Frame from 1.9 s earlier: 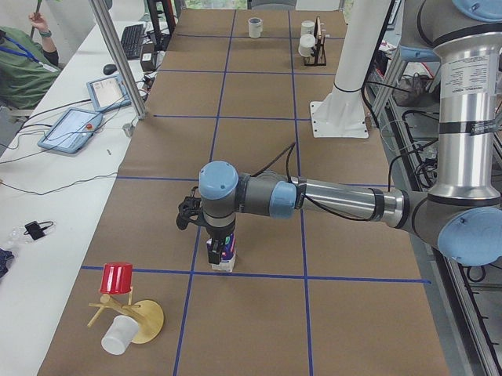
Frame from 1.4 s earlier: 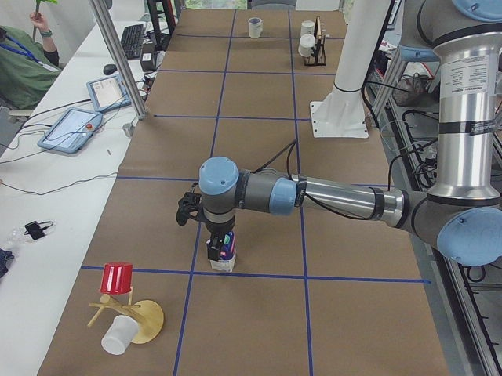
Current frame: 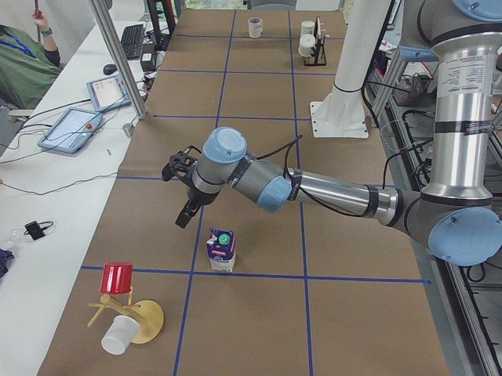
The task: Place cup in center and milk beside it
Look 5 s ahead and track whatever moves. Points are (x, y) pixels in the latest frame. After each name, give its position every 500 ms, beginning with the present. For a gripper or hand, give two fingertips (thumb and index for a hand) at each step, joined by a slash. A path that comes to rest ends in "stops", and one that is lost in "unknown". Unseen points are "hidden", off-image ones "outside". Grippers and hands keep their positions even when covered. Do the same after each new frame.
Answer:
white mug: (255, 27) (255, 27) (255, 27) (251, 27) (244, 26) (242, 45) (241, 68) (240, 91) (246, 103) (253, 110) (253, 110)
reacher stick with green handle: (38, 16) (38, 16) (39, 17) (37, 17) (33, 17) (33, 28) (33, 41) (33, 54) stops
left gripper: (180, 226)/(186, 219) (180, 226)/(186, 218) (180, 225)/(185, 217) (180, 226)/(185, 218) (180, 228)/(186, 221) (181, 231)/(187, 223) (182, 234)/(188, 225) (183, 236)/(189, 228) stops
right gripper: outside outside (255, 23)/(255, 19) (251, 22)/(251, 18) (243, 20)/(244, 16) (242, 39)/(243, 35) (241, 61)/(242, 57) (241, 84)/(242, 79) (247, 95)/(247, 90) (250, 99)/(251, 94) (235, 75)/(236, 71)
hand on the left: outside outside outside outside (20, 12)/(24, 2) (28, 23)/(32, 17) (37, 36)/(43, 35) (46, 49)/(53, 54) (50, 54)/(56, 60) stops
hand on the right: (38, 11)/(33, 13) (39, 11)/(33, 13) (39, 10)/(34, 13) (37, 11)/(32, 14) (33, 14)/(27, 17) (30, 22)/(24, 26) (27, 31)/(22, 36) (23, 41)/(19, 47) (25, 43)/(21, 50) stops

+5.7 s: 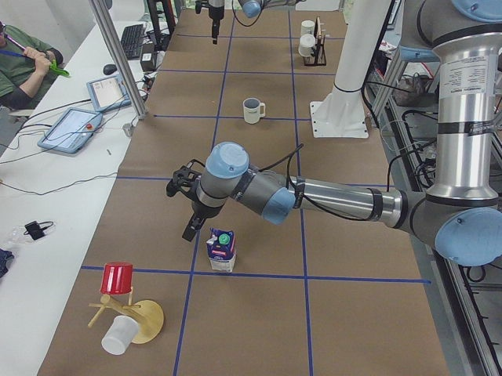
blue and white milk carton: (222, 251) (222, 251) (222, 251) (222, 251) (222, 251) (222, 250) (224, 233) (227, 178) (232, 134) (240, 127) (248, 120)
left gripper: (187, 240)/(193, 232) (197, 243)/(202, 234) (206, 245)/(211, 236) (213, 247)/(217, 238) (218, 250)/(221, 239) (222, 252)/(224, 241) (224, 233)/(227, 223) (227, 175)/(229, 167) (230, 128)/(233, 121) (238, 119)/(240, 113) (246, 110)/(248, 104)
hand on the right: (28, 48)/(24, 52) (34, 48)/(30, 53) (40, 48)/(37, 54) (44, 51)/(44, 57) (48, 55)/(50, 62) (51, 59)/(56, 67) stops

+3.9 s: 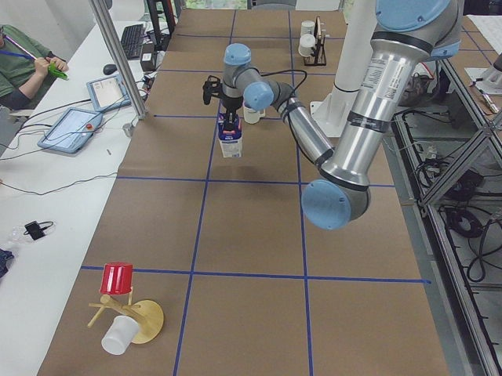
blue and white milk carton: (230, 136) (238, 129) (246, 122) (254, 115) stops
left gripper: (228, 130)/(231, 123) (236, 121)/(238, 115) (244, 113)/(246, 106) (251, 104)/(253, 98) (235, 114)/(237, 108) (218, 126)/(219, 119) (216, 164)/(218, 156) (220, 210)/(223, 202) (223, 257)/(227, 248) (224, 272)/(228, 261) (224, 272)/(228, 262)

